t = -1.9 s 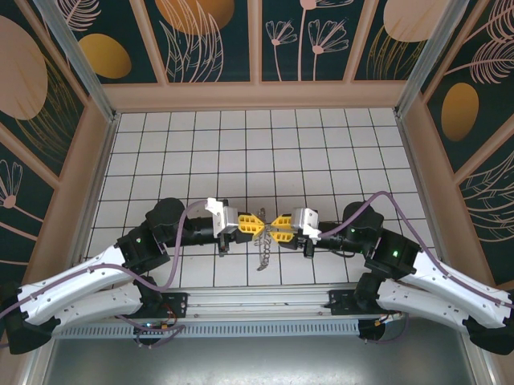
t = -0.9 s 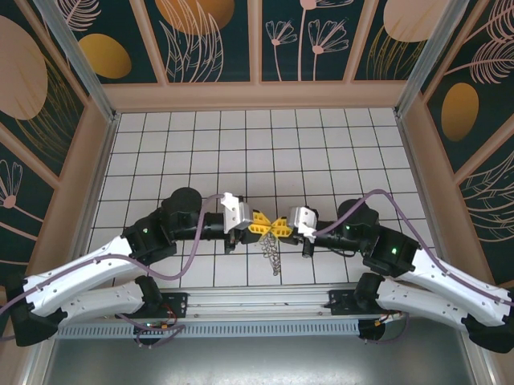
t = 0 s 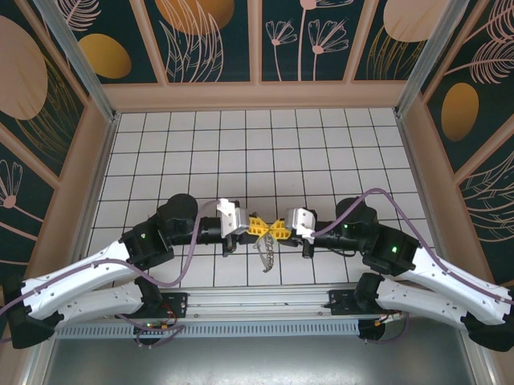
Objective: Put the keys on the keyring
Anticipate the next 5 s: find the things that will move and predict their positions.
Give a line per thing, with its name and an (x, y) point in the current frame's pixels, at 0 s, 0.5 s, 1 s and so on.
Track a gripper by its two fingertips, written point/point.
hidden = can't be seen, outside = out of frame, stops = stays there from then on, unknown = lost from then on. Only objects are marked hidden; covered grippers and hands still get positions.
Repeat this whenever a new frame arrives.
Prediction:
robot's left gripper: (268, 227)/(268, 228) (267, 226)/(267, 227) (266, 226)/(266, 226) (267, 223)/(267, 224) (269, 223)/(269, 224) (271, 226)/(271, 227) (271, 226)/(271, 227) (276, 219)/(276, 223) (276, 226)/(276, 226) (267, 224)/(267, 225) (266, 228)/(266, 228)

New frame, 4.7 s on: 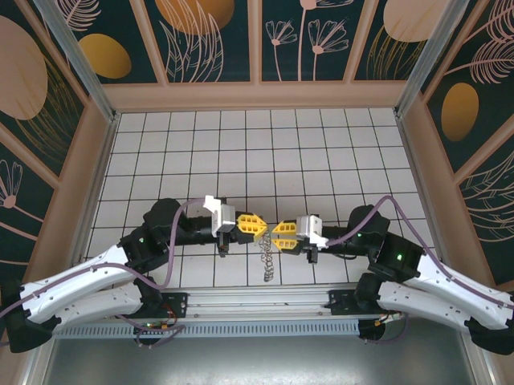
metal ring plate with small keyrings: (267, 252) (266, 252) (262, 244) (264, 240) (260, 239) (261, 242) (266, 247) stops
key with green tag: hidden hidden hidden hidden hidden hidden hidden (268, 229) (273, 239) (272, 238) (269, 236)
robot's left gripper: (267, 226)/(267, 227) (265, 228)/(265, 229) (266, 229)/(266, 230) (266, 229)/(266, 230) (269, 212)/(271, 222) (265, 225)/(266, 232) (265, 231)/(265, 232) stops
robot's right gripper: (272, 240)/(272, 233) (278, 236)/(279, 227) (267, 235)/(268, 228) (265, 232)/(265, 232) (269, 224)/(269, 224) (270, 231)/(270, 231) (269, 233)/(269, 231) (271, 239)/(272, 234) (273, 244)/(273, 235) (272, 241)/(272, 231) (267, 228)/(267, 228)

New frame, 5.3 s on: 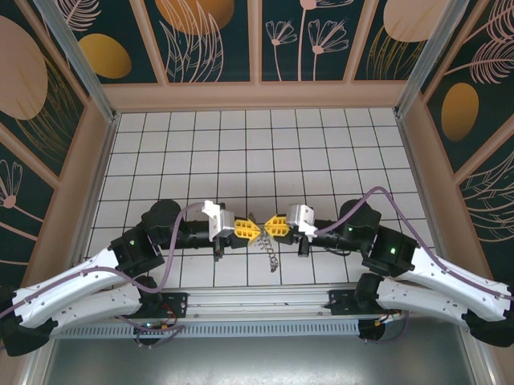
key with green tag: (265, 233) (264, 237) (263, 242) (264, 244) (267, 240) (268, 243) (269, 245) (267, 233) (268, 236) stops
robot's left gripper: (260, 232)/(260, 233) (260, 231)/(260, 232) (260, 235)/(260, 236) (262, 235)/(262, 236) (263, 235)/(263, 236) (264, 235)/(264, 236) (266, 235)/(266, 236) (263, 221)/(264, 228) (265, 224)/(266, 232) (265, 224)/(267, 233) (266, 229)/(266, 230)
robot's right gripper: (265, 227)/(265, 226) (264, 230)/(264, 229) (261, 233)/(262, 226) (271, 238)/(273, 225) (266, 239)/(267, 230) (265, 239)/(265, 236) (265, 238)/(265, 237) (267, 225)/(267, 225) (269, 228)/(269, 228) (268, 230)/(268, 230) (268, 232)/(268, 232)

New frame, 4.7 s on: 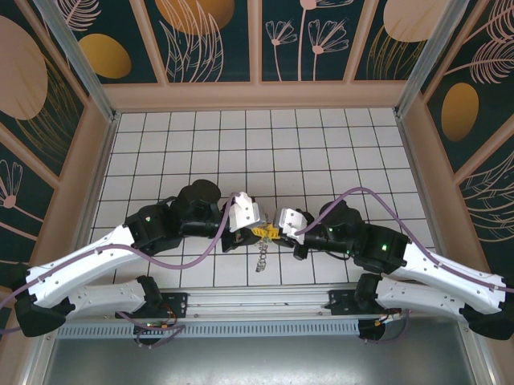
metal ring plate with small keyrings: (263, 242) (263, 242) (261, 249) (259, 249) (255, 249) (260, 249) (260, 249) (260, 250) (258, 249) stops
robot's left gripper: (265, 225)/(266, 232) (265, 230)/(265, 230) (263, 234)/(263, 235) (263, 234)/(263, 235) (264, 234)/(264, 235) (264, 232)/(264, 233) (262, 233)/(262, 234) (265, 235)/(265, 236) (266, 237)/(266, 238) (268, 234)/(269, 235) (264, 237)/(264, 240)
robot's right gripper: (268, 232)/(268, 232) (267, 232)/(267, 232) (265, 237)/(265, 237) (264, 239)/(265, 236) (265, 239)/(265, 236) (265, 240)/(265, 239) (277, 240)/(279, 230) (266, 246)/(268, 234) (266, 242)/(266, 240) stops

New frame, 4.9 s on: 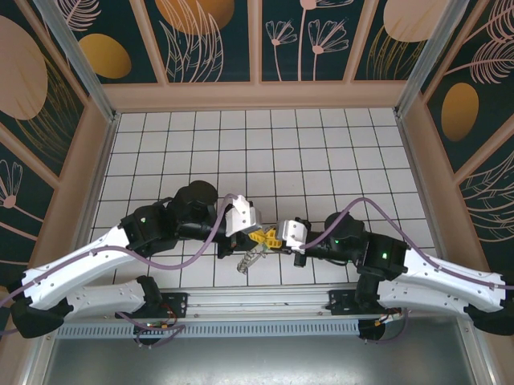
metal ring plate with small keyrings: (256, 249) (255, 249) (255, 250) (257, 250) (260, 252) (267, 260) (266, 260) (261, 260) (260, 258) (262, 256) (262, 253)
robot's right gripper: (264, 239)/(264, 239) (266, 240)/(266, 240) (264, 240)/(265, 239) (266, 239)/(267, 237) (267, 239)/(268, 237) (268, 239)/(268, 239) (268, 240)/(268, 240) (266, 242)/(266, 242) (271, 248)/(272, 239) (267, 253)/(268, 240) (266, 248)/(266, 247)

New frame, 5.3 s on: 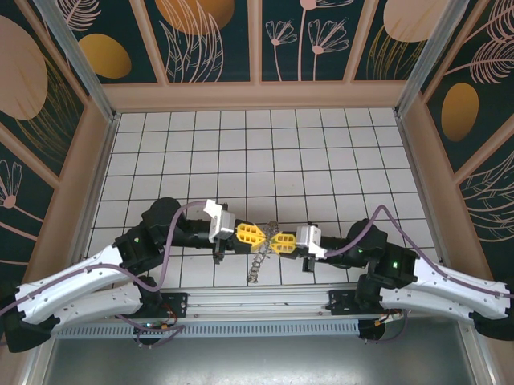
metal ring plate with small keyrings: (263, 252) (263, 246) (258, 229) (267, 194) (262, 163) (257, 168) (262, 186) (267, 200) stops
key with green tag: (272, 241) (270, 233) hidden hidden hidden hidden hidden (271, 225) (269, 229) stops
robot's left gripper: (265, 238)/(265, 239) (267, 233)/(267, 233) (249, 213)/(257, 232) (218, 200)/(242, 220) (215, 202)/(241, 217) (211, 204)/(238, 218) (213, 204)/(240, 219) (207, 200)/(234, 214) (210, 201)/(238, 215) (198, 180)/(225, 185) (153, 168)/(182, 161)
robot's right gripper: (270, 243)/(270, 243) (272, 232)/(273, 232) (261, 217)/(262, 217) (279, 177)/(279, 176) (261, 147)/(261, 147) (255, 168)/(256, 168) (267, 198)/(267, 198) (270, 226)/(270, 226) (267, 227)/(274, 224) (302, 185)/(330, 177) (342, 190)/(369, 191)

